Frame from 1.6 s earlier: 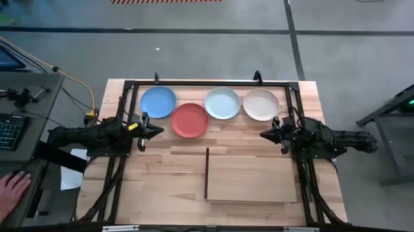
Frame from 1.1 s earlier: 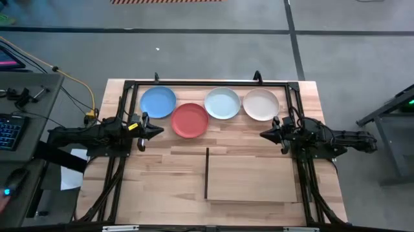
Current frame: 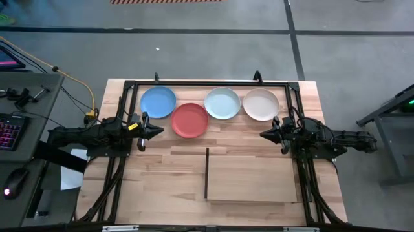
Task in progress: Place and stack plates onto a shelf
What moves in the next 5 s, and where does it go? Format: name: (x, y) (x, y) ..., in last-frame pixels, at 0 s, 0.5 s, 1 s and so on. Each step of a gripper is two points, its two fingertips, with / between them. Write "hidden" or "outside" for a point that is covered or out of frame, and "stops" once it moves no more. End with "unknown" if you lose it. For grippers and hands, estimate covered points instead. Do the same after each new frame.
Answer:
robot's right gripper: (260, 135)/(260, 135) (260, 135)/(260, 135) (260, 135)/(260, 135) (260, 135)/(260, 135) (260, 135)/(260, 135) (260, 135)/(260, 135) (260, 135)/(260, 135) (260, 135)/(260, 135) (278, 102)/(278, 102) (270, 95)/(270, 95) (237, 111)/(241, 114)

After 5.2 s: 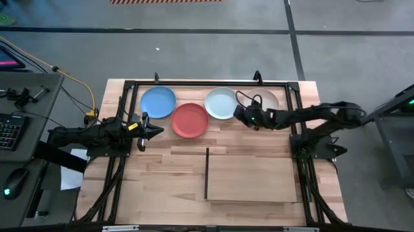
pale blue plate: (223, 103) (223, 103) (217, 102) (224, 90) (243, 135) (259, 173) (267, 178) (272, 180) stops
red plate: (190, 121) (190, 121) (186, 123) (182, 127) stops
robot's right gripper: (233, 115)/(238, 119) (229, 113)/(233, 117) (229, 112)/(230, 112) (242, 96)/(242, 96) (249, 120)/(249, 120) (273, 160)/(273, 160) (277, 162)/(277, 162) (279, 162)/(279, 162) (279, 165)/(282, 159) (249, 144)/(252, 139) (227, 117)/(229, 114)

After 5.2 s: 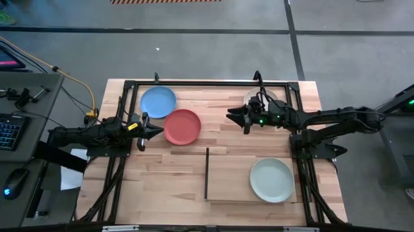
blue plate: (158, 102) (158, 102) (158, 102) (158, 102) (158, 102) (158, 101) (154, 92) (182, 79) (197, 91) (212, 104) (222, 109)
robot's left gripper: (164, 130)/(164, 130) (154, 104)/(154, 105) (152, 109)/(158, 111) (151, 118)/(156, 122) (153, 116)/(157, 121) (152, 114)/(154, 119) (155, 106)/(155, 107) (187, 98)/(187, 98) (205, 121)/(205, 121) (206, 125)/(206, 125) (208, 126)/(208, 127)
robot's right gripper: (227, 115)/(228, 111) (227, 113)/(228, 110) (227, 113)/(229, 110) (227, 115)/(229, 111) (227, 115)/(229, 112) (227, 115)/(229, 112) (227, 115)/(229, 112) (235, 99)/(236, 99) (235, 105)/(236, 107) (238, 109)/(241, 111) (236, 110)/(239, 112)

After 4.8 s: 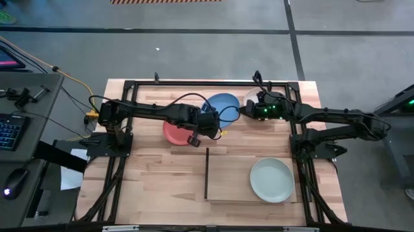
blue plate: (221, 111) (223, 107) (226, 103) (229, 104) (231, 127) (233, 149) (231, 164) (231, 174) (230, 177) stops
robot's left gripper: (208, 126)/(208, 126) (210, 126)/(210, 127) (210, 117)/(210, 119) (198, 100)/(198, 104) (171, 88)/(172, 92) (171, 91)/(172, 94) (171, 91)/(172, 94) (171, 91)/(172, 94) (171, 91)/(172, 94) (171, 91)/(172, 94) (174, 100)/(175, 104)
robot's right gripper: (237, 110)/(240, 112) (238, 110)/(238, 111) (240, 110)/(240, 110) (246, 103)/(246, 103) (255, 126)/(255, 126) (248, 137)/(248, 137) (242, 150)/(242, 150) (242, 157)/(242, 157) (240, 161)/(240, 160) (238, 157)/(240, 153) (248, 129)/(251, 125)

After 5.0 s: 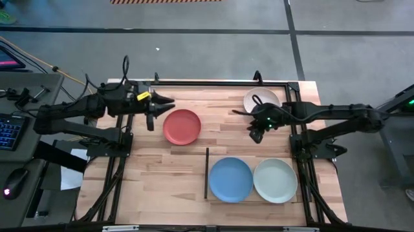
red plate: (182, 127) (182, 127) (182, 127) (182, 127) (182, 127) (182, 128) (186, 125) (195, 109) (206, 106) (211, 109) (215, 111)
robot's left gripper: (174, 100)/(175, 104) (180, 108)/(181, 111) (181, 109)/(181, 112) (168, 111)/(172, 112) (158, 120)/(165, 120) (161, 129)/(167, 129) (167, 125)/(167, 125) (177, 99)/(177, 99) (189, 100)/(189, 100) (193, 102)/(193, 102) (196, 104)/(196, 104)
robot's right gripper: (248, 129)/(251, 125) (236, 119)/(237, 116) (236, 118)/(237, 115) (236, 118)/(237, 115) (236, 117)/(238, 113) (236, 117)/(238, 114) (236, 117)/(238, 114) (234, 112)/(236, 112) (229, 109)/(232, 110) (227, 112)/(229, 113) (229, 115)/(229, 115)

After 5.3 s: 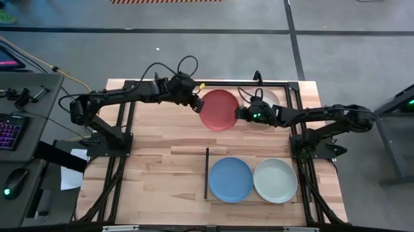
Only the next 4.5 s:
red plate: (219, 110) (231, 120) (243, 130) (254, 143) (264, 162) (275, 180) (276, 184) stops
robot's left gripper: (200, 100)/(202, 101) (195, 87)/(196, 90) (183, 97)/(183, 97) (182, 96)/(183, 97) (182, 96)/(183, 97) (182, 96)/(182, 96) (182, 96)/(182, 96) (182, 96)/(182, 96) (182, 96)/(182, 96) (184, 102)/(184, 103)
robot's right gripper: (235, 111)/(235, 111) (260, 107)/(260, 107) (257, 109)/(257, 109) (274, 140)/(274, 140) (280, 160)/(280, 160) (278, 164)/(278, 164) (278, 166)/(279, 163) (273, 166)/(274, 160) (244, 135)/(246, 130) (235, 114)/(236, 110)

